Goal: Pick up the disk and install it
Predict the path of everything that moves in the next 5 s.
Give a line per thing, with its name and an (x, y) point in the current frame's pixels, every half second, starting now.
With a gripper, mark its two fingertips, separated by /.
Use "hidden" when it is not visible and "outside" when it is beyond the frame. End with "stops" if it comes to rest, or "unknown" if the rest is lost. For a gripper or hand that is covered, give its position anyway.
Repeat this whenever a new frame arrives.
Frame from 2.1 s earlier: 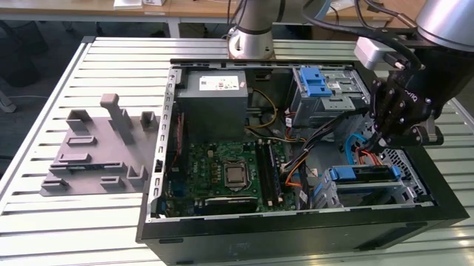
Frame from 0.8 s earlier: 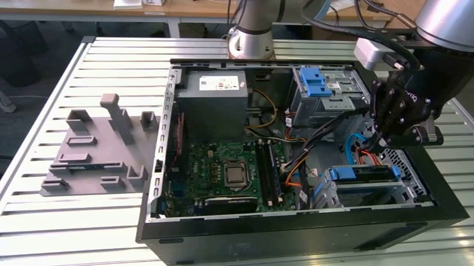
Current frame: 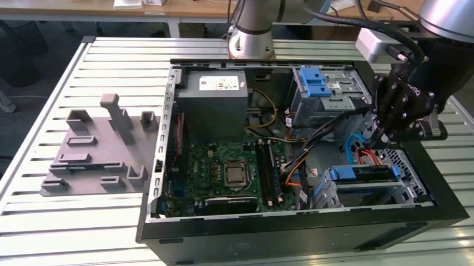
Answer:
gripper: (377, 145)/(377, 146) (375, 145)/(375, 145) (375, 144)/(375, 144) (375, 143)/(375, 143) (373, 140)/(374, 140) (373, 139)/(373, 139) (371, 136)/(373, 139) (368, 133)/(372, 140) stops

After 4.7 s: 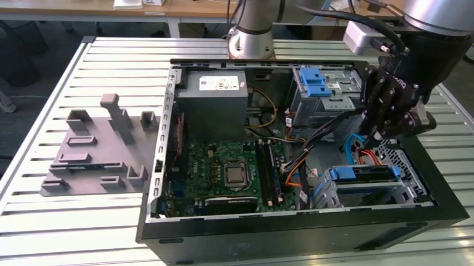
gripper: (365, 134)/(371, 145) (366, 137)/(372, 148) (365, 139)/(371, 149) (365, 140)/(372, 151) (365, 143)/(372, 154) (365, 146)/(372, 157) (367, 151)/(373, 162) (365, 151)/(372, 163) stops

